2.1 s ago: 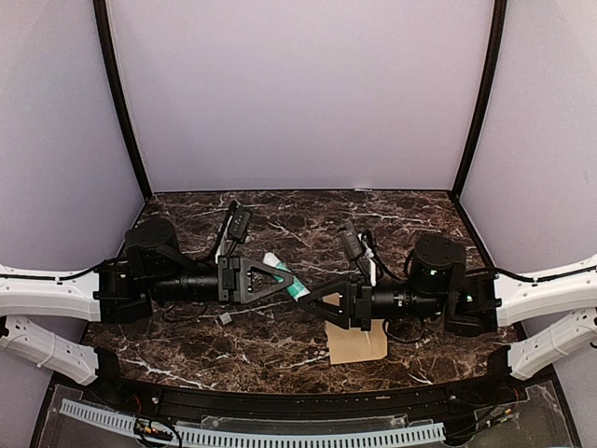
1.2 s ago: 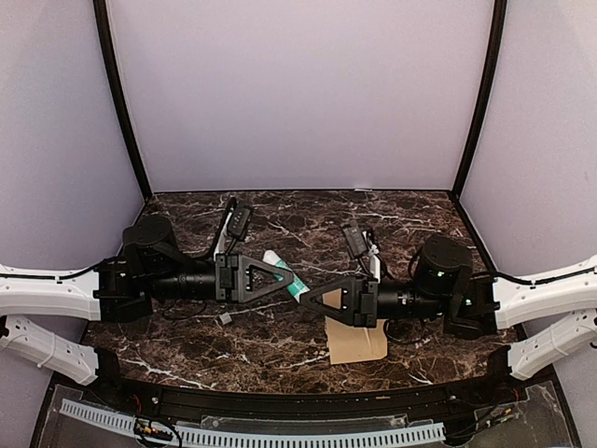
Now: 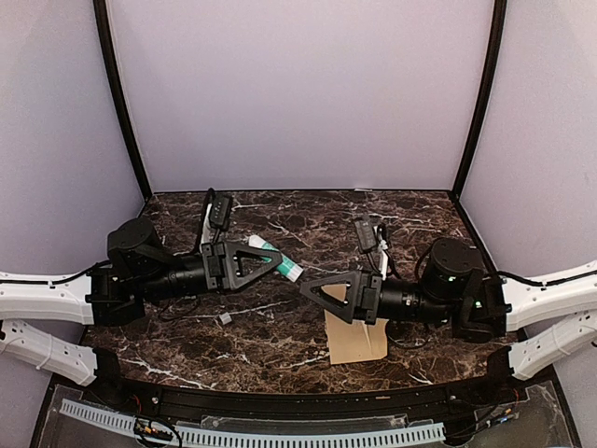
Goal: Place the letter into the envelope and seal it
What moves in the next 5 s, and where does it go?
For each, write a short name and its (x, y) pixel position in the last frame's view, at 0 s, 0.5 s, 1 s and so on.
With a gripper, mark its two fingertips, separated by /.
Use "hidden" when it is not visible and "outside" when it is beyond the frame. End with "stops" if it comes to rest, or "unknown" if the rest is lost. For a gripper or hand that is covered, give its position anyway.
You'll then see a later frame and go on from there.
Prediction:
green and white glue stick: (276, 259) (277, 258) (281, 260) (279, 255) (279, 255) (290, 261) (311, 260) (318, 276) (315, 294) (310, 303) (310, 303)
robot's left gripper: (280, 259)/(280, 257) (283, 258)/(283, 256) (286, 260)/(286, 258) (285, 255)/(284, 253) (285, 255)/(284, 252) (281, 270)/(288, 263) (255, 278)/(269, 276) (269, 283)/(271, 281) (294, 293)/(292, 289) (304, 299)/(303, 297) (305, 302)/(304, 300)
robot's right gripper: (302, 288)/(308, 286) (291, 270)/(297, 271) (285, 262)/(289, 265) (287, 258)/(289, 261) (287, 260)/(288, 262) (294, 265)/(297, 267) (323, 254)/(326, 255) (333, 274)/(335, 275) (325, 295)/(326, 295) (320, 304)/(322, 304) (320, 304)/(321, 303)

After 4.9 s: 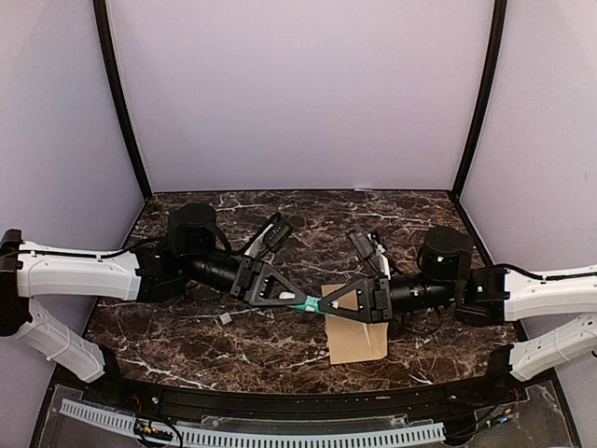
green and white glue stick: (310, 303) (309, 302) (305, 293) (303, 290) (302, 292) (301, 299) (299, 300) (298, 293) (296, 292) (295, 297) (295, 301)
robot's left gripper: (305, 301)/(304, 300) (305, 299)/(304, 298) (299, 289)/(298, 287) (299, 288)/(298, 286) (298, 291)/(297, 289) (298, 297)/(297, 298) (294, 296)/(294, 299) (294, 285)/(293, 282) (290, 293)/(288, 288) (290, 299)/(289, 294) (290, 301)/(289, 296)
robot's right gripper: (320, 304)/(321, 303) (325, 297)/(327, 293) (331, 305)/(330, 299) (325, 301)/(325, 297) (324, 299)/(323, 298) (326, 303)/(326, 305) (339, 301)/(338, 305) (343, 310)/(342, 293) (340, 310)/(340, 284) (323, 316)/(324, 299) (319, 316)/(320, 300)

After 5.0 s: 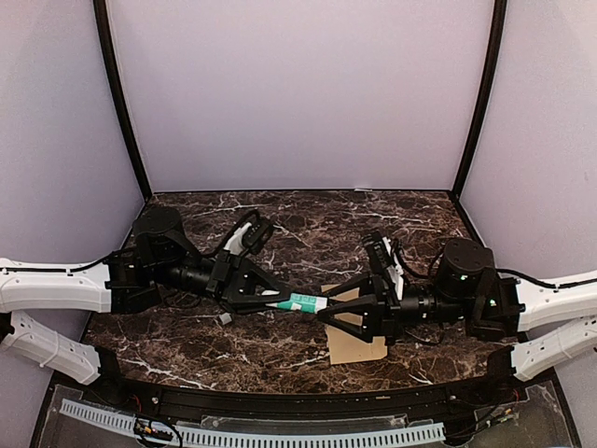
green and white glue stick: (295, 301) (294, 303) (294, 305) (290, 308) (285, 311) (285, 310) (286, 305) (287, 304) (286, 310) stops
robot's left gripper: (290, 301)/(289, 296) (290, 303)/(288, 298) (290, 305)/(288, 301) (287, 304)/(285, 303) (282, 305)/(281, 308) (279, 312)/(278, 316) (282, 299)/(282, 299) (282, 305)/(282, 301) (281, 310)/(280, 305) stops
robot's right gripper: (319, 316)/(320, 300) (318, 311)/(318, 304) (318, 312)/(318, 306) (313, 313)/(314, 311) (309, 312)/(309, 314) (306, 317)/(306, 322) (331, 300)/(328, 299) (333, 313)/(334, 290) (319, 326)/(320, 298) (312, 329)/(312, 302) (312, 330)/(312, 305)

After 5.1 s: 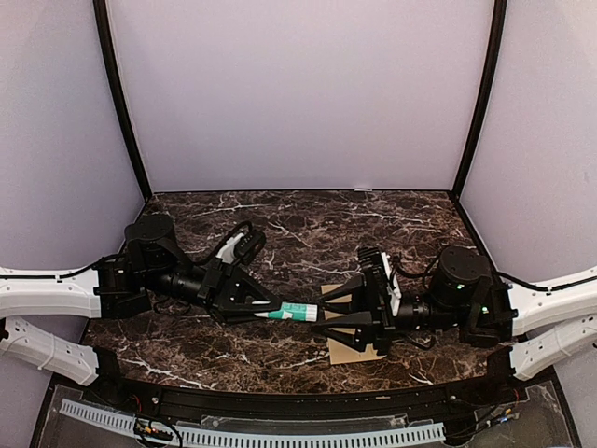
green and white glue stick: (285, 311) (285, 313) (283, 310) (281, 307) (278, 306) (272, 302) (275, 303) (278, 303) (287, 298) (303, 287) (347, 296)
robot's left gripper: (280, 311)/(279, 306) (280, 313)/(279, 307) (280, 313)/(279, 308) (278, 302)/(278, 301) (273, 299)/(273, 301) (265, 294)/(264, 296) (269, 290)/(267, 291) (274, 298)/(273, 299) (275, 300)/(273, 302) (268, 285)/(270, 292) (248, 272)/(264, 272)
robot's right gripper: (312, 328)/(311, 305) (309, 325)/(309, 310) (309, 321)/(309, 312) (305, 315)/(306, 310) (302, 310)/(303, 309) (310, 291)/(312, 292) (294, 303)/(301, 299) (283, 308)/(286, 307) (282, 308)/(284, 308) (305, 289)/(307, 289) (361, 292)/(367, 290)

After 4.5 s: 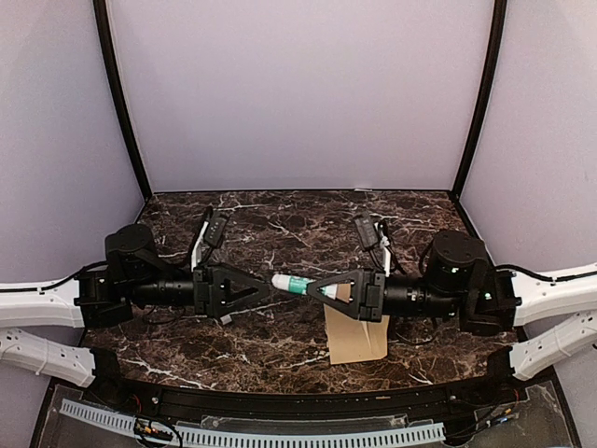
green and white glue stick: (304, 287) (350, 297) (378, 310) (377, 324) (376, 330) (372, 329) (368, 327) (362, 320) (356, 313) (352, 307) (357, 311)
brown paper envelope: (355, 323) (355, 323) (355, 323) (355, 323) (355, 323) (355, 323) (354, 323) (350, 322) (347, 321) (343, 321) (341, 323)
robot's left gripper: (265, 282)/(268, 289) (251, 274)/(267, 274) (318, 315)/(332, 317) (342, 335)/(349, 337) (343, 344)/(345, 344) (343, 344)/(344, 345) (343, 344)/(344, 345) (343, 345)/(344, 345) (344, 347)/(345, 347) (344, 349)/(345, 349) (333, 325)/(344, 329)
robot's right gripper: (309, 287)/(311, 286) (364, 294)/(370, 292) (378, 310)/(385, 308) (377, 323)/(384, 321) (374, 330)/(381, 328) (368, 329)/(375, 327) (365, 327)/(373, 325) (358, 321)/(366, 319) (349, 315)/(357, 313) (343, 313)/(350, 311) (347, 297)/(354, 296)

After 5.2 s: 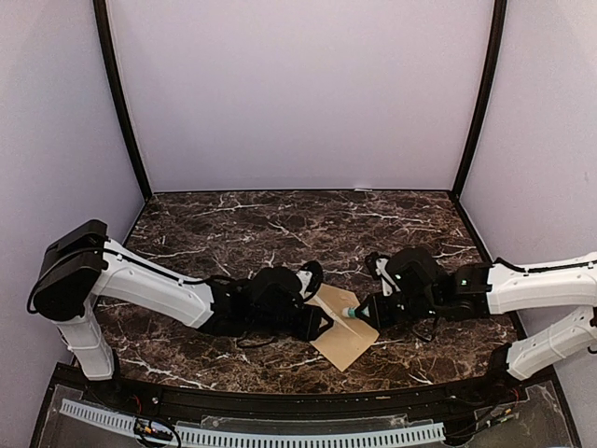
green and white glue stick: (359, 313) (359, 323) (357, 329) (350, 324) (343, 317) (338, 313) (346, 309) (347, 315) (346, 319) (339, 316) (331, 313)
brown paper envelope: (340, 324) (340, 324) (340, 324) (338, 323) (333, 319) (327, 316) stops
robot's left gripper: (320, 320)/(331, 322) (312, 326)/(318, 328) (313, 326)/(316, 328) (314, 327)/(316, 328) (316, 327)/(317, 328) (314, 327)/(317, 328) (295, 299)/(309, 303) (278, 306)/(297, 312) (278, 304)/(296, 311) stops
robot's right gripper: (358, 311)/(365, 309) (358, 322)/(364, 320) (354, 329)/(360, 327) (346, 324)/(353, 322) (337, 319)/(344, 317) (330, 316)/(337, 314) (342, 302)/(349, 300) (346, 317)/(352, 315) (344, 320)/(350, 318) (337, 318)/(344, 316) (326, 314)/(332, 312)

